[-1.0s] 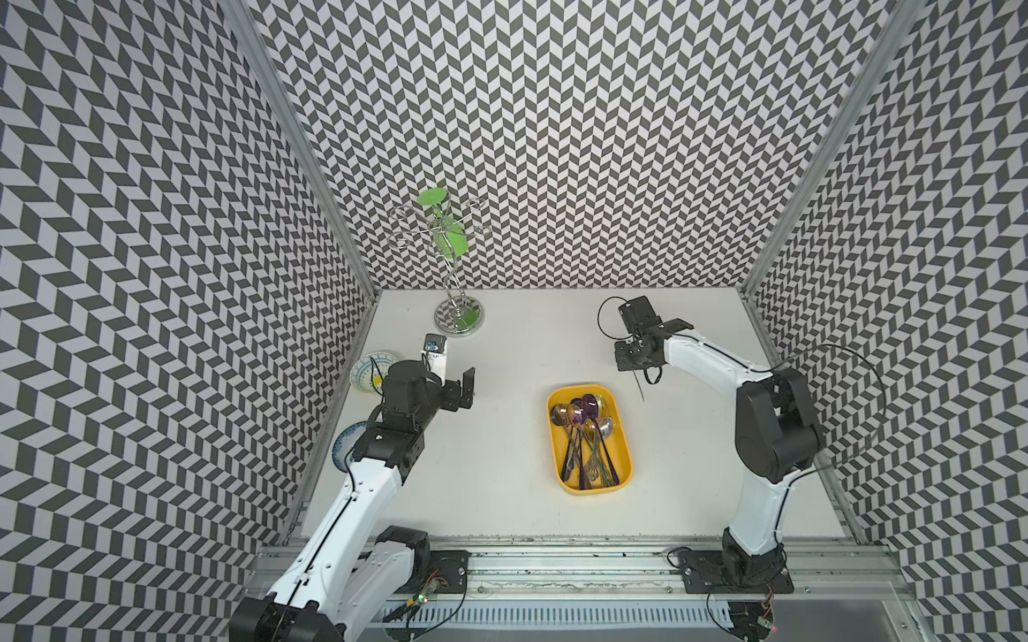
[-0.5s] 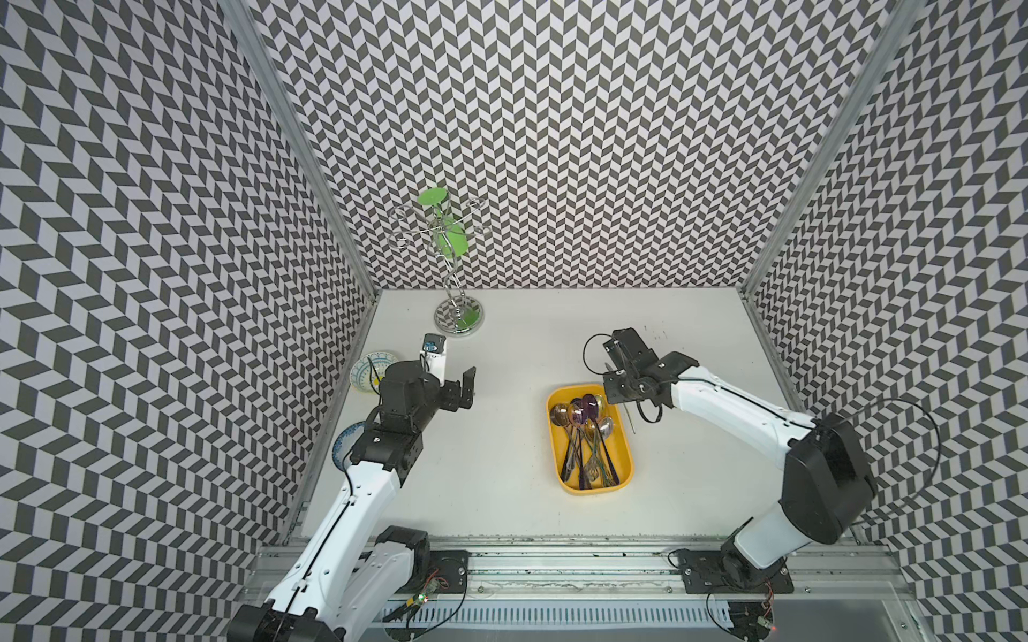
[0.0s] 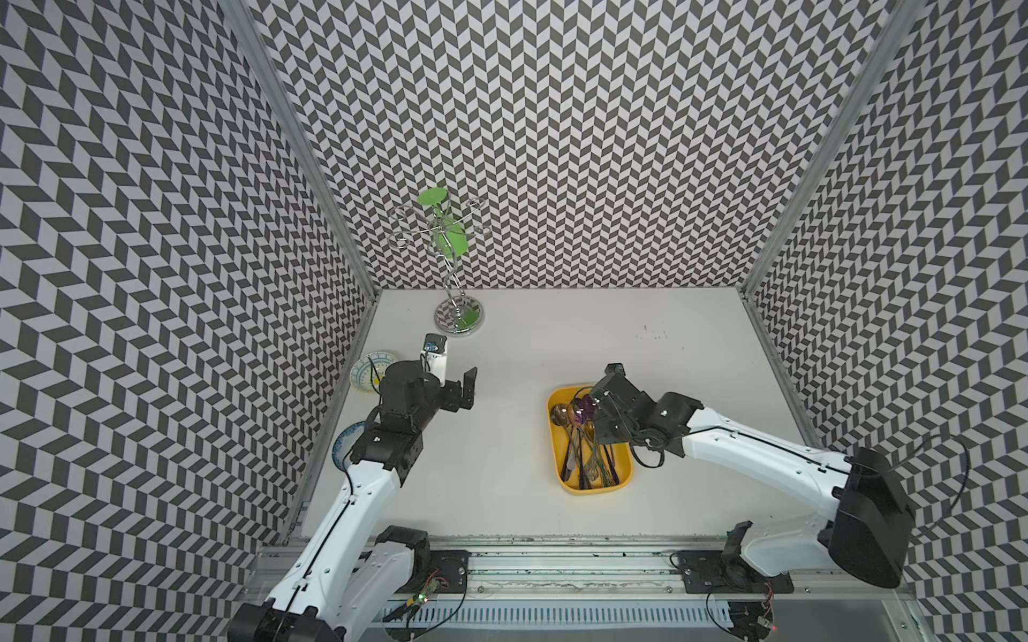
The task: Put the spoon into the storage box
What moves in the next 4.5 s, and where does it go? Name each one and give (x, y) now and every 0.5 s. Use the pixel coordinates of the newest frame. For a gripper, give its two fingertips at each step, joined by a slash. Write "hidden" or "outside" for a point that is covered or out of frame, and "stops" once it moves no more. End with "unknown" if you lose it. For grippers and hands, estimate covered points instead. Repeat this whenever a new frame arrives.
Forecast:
robot's left gripper: (432, 361)/(474, 370) (433, 362)/(475, 371) (432, 361)/(474, 371) (435, 348)/(477, 360) (428, 359)/(467, 366) (418, 369)/(458, 371) (414, 379)/(454, 378) (412, 365)/(452, 364) stops
robot's right gripper: (605, 420)/(609, 420) (589, 429)/(594, 429) (582, 419)/(608, 419) (613, 392)/(660, 390) (642, 388)/(691, 384) (685, 378)/(736, 386) (694, 375)/(742, 389) (702, 378)/(748, 393) (694, 367)/(738, 377) (690, 360)/(732, 369)

